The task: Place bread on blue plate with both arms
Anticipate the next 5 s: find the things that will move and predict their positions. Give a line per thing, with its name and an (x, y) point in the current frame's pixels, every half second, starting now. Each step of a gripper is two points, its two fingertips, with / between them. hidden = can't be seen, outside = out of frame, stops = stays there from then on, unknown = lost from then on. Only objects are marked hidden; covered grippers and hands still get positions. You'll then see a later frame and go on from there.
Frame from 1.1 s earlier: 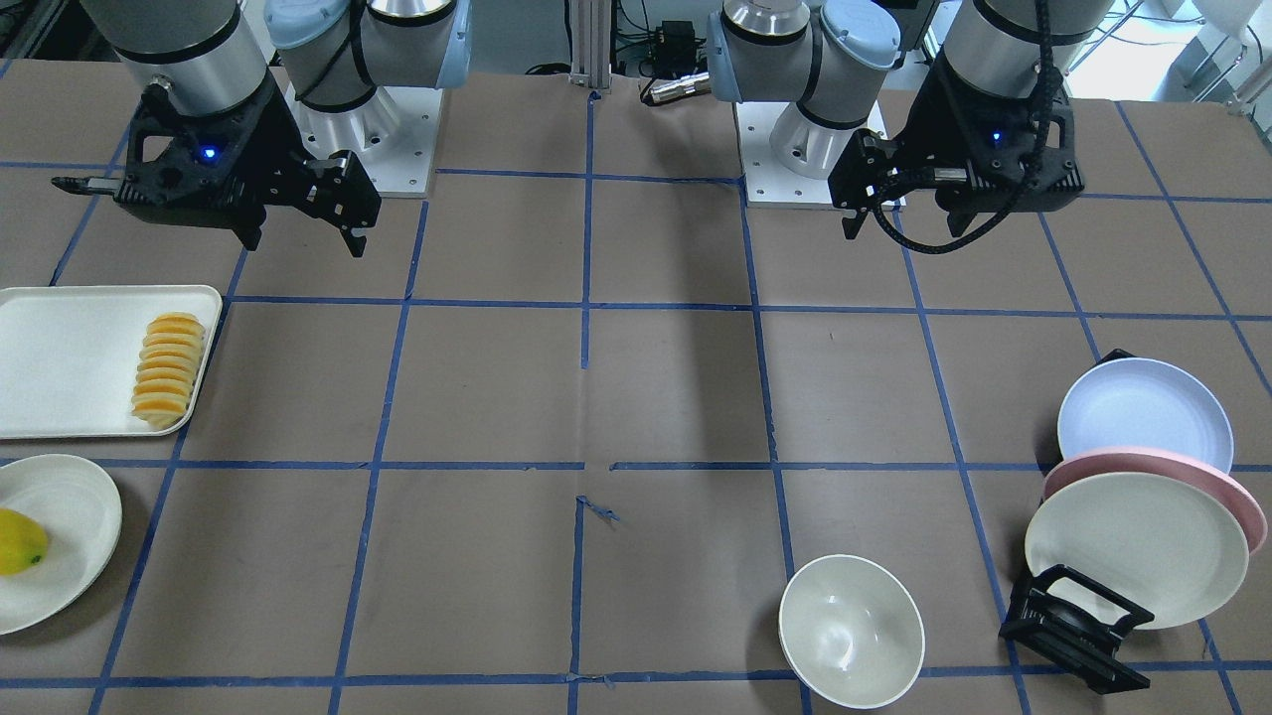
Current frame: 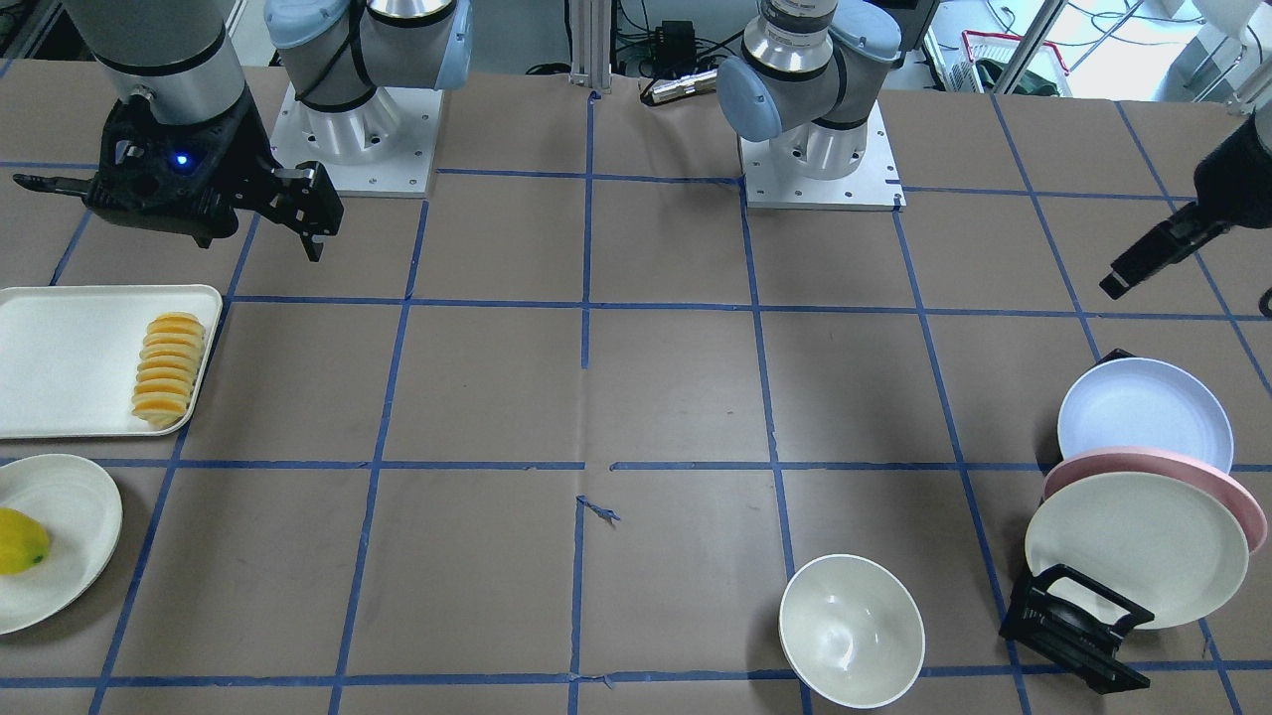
ridged yellow bread: (167, 367) (167, 367) (167, 367) (167, 367) (167, 367) (167, 367) (167, 367) (166, 368) (151, 371) (137, 374) (163, 389)
blue plate: (1145, 423) (1145, 423) (1145, 423) (1145, 423) (1145, 423) (1143, 421) (1138, 410) (1130, 384) (1020, 352) (910, 320) (806, 332)
robot's left gripper: (1172, 253)/(1112, 290) (1233, 299)/(1189, 345) (1229, 350)/(1185, 392) (1217, 360)/(1177, 399) (1204, 367)/(1170, 400) (1178, 382)/(1178, 382) (1185, 379)/(1185, 379) (1198, 339)/(1198, 339) (1146, 279)/(1146, 279) (994, 278)/(994, 278) (837, 334)/(837, 334)
robot's right gripper: (316, 256)/(216, 244) (328, 316)/(234, 304) (295, 358)/(200, 356) (111, 356)/(13, 358) (133, 356)/(49, 361) (170, 359)/(95, 363) (203, 350)/(133, 353) (191, 355)/(122, 355) (186, 359)/(143, 359) (155, 363)/(148, 363) (116, 370)/(108, 370)

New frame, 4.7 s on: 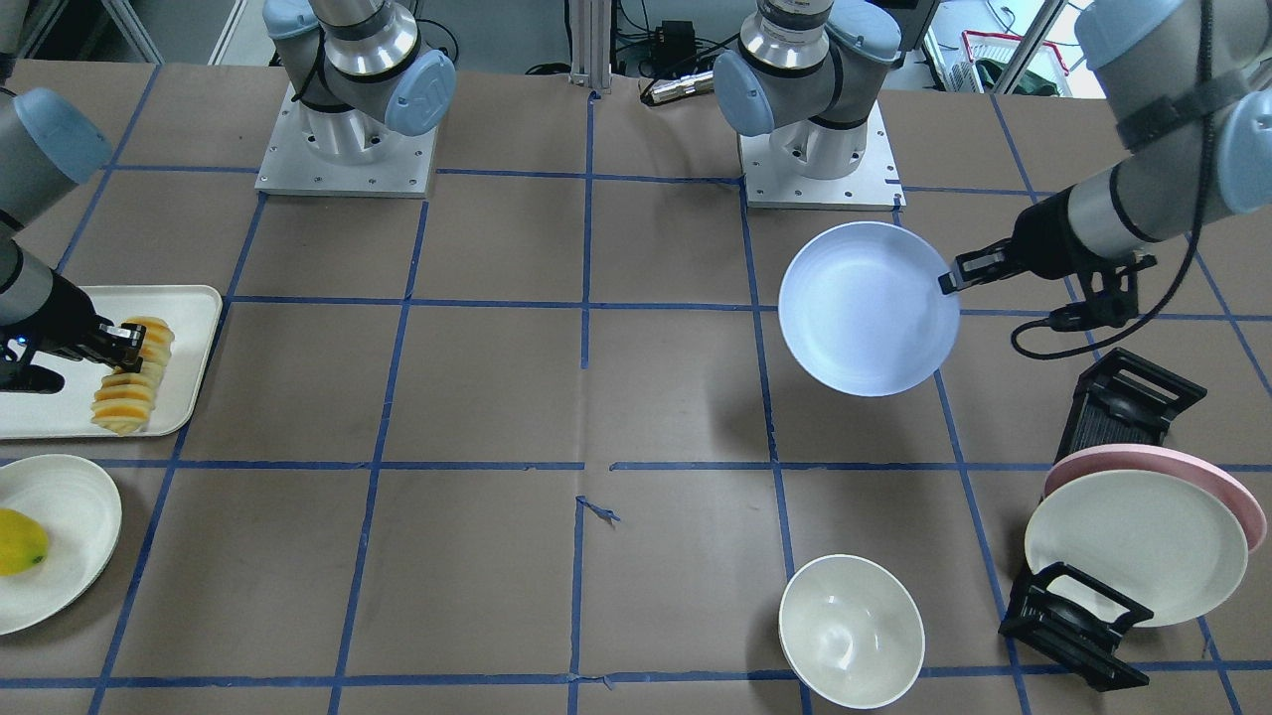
ridged yellow bread: (131, 375) (182, 398) (234, 420) (302, 436) (424, 433) (522, 429) (563, 422) (586, 416) stops
blue plate: (869, 308) (767, 346) (665, 384) (588, 414) stops
robot's left gripper: (941, 289)/(941, 289) (773, 361)/(773, 361) (684, 386)/(684, 386) (662, 400)/(662, 400) (689, 413)/(647, 413) (775, 368)/(698, 363) (860, 295)/(773, 282) (916, 261)/(819, 252) (922, 243)/(826, 236) stops
robot's right gripper: (138, 366)/(131, 366) (114, 384)/(107, 383) (173, 415)/(165, 415) (310, 420)/(303, 419) (442, 403)/(435, 402) (533, 405)/(527, 404) (580, 398)/(574, 397) (610, 396)/(572, 393) (594, 391)/(517, 387) (477, 349)/(389, 347) (384, 316)/(286, 310)

